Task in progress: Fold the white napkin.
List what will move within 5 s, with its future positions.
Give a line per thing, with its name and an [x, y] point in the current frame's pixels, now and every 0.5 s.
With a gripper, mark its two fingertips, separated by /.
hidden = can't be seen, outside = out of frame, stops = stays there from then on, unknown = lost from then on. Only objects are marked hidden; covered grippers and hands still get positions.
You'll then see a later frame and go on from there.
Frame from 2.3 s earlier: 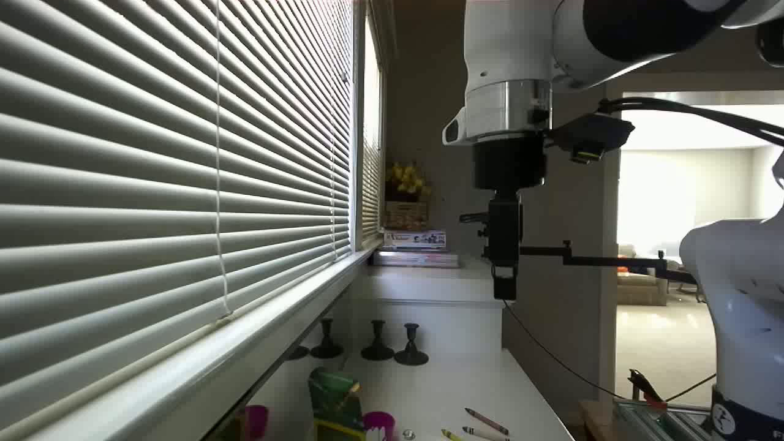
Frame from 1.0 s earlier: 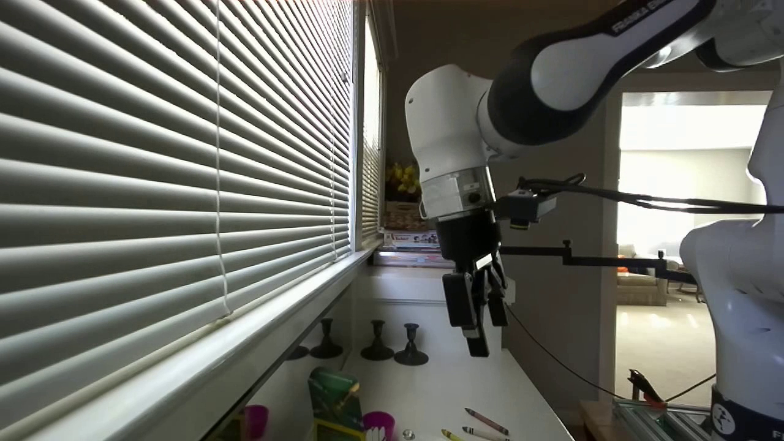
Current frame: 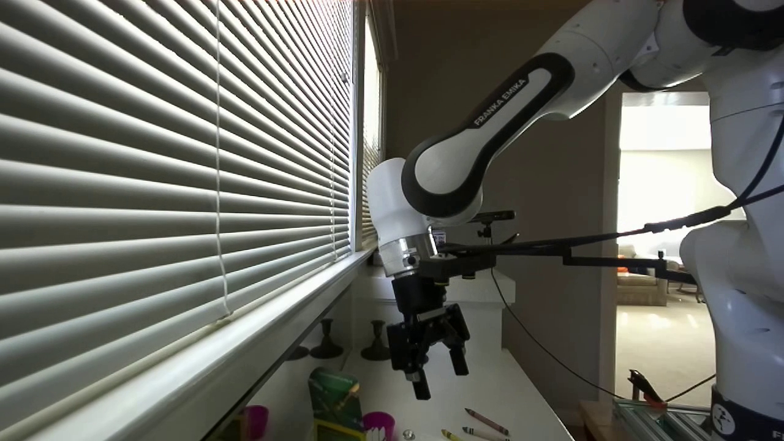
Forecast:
gripper: [461, 374]/[426, 397] [464, 382]/[429, 402] [466, 394]/[431, 416] [467, 395]/[431, 414] [459, 393]/[427, 402] [441, 420]/[407, 419] [430, 432]/[397, 431] [427, 431]/[394, 430] [437, 431]/[405, 430] [456, 430]/[427, 430] [456, 432]/[426, 433]

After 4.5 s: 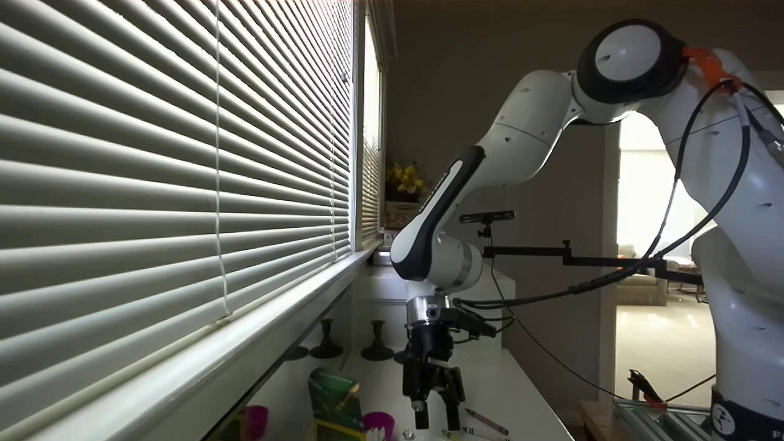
gripper: [456, 429]/[426, 429] [456, 432]/[426, 433] [453, 436]/[423, 437] [452, 439]/[422, 440] outside outside outside outside [458, 422]/[458, 423] [466, 429]/[466, 429] outside

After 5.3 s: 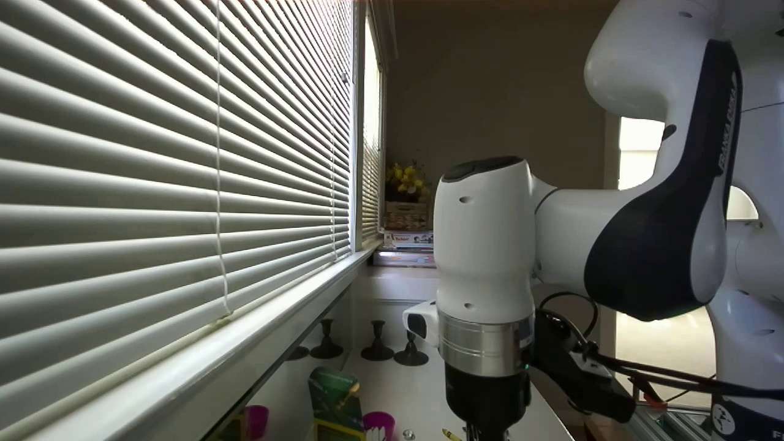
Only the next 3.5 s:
gripper: outside outside outside outside outside outside [472, 397]/[464, 434] [466, 383]/[453, 414]

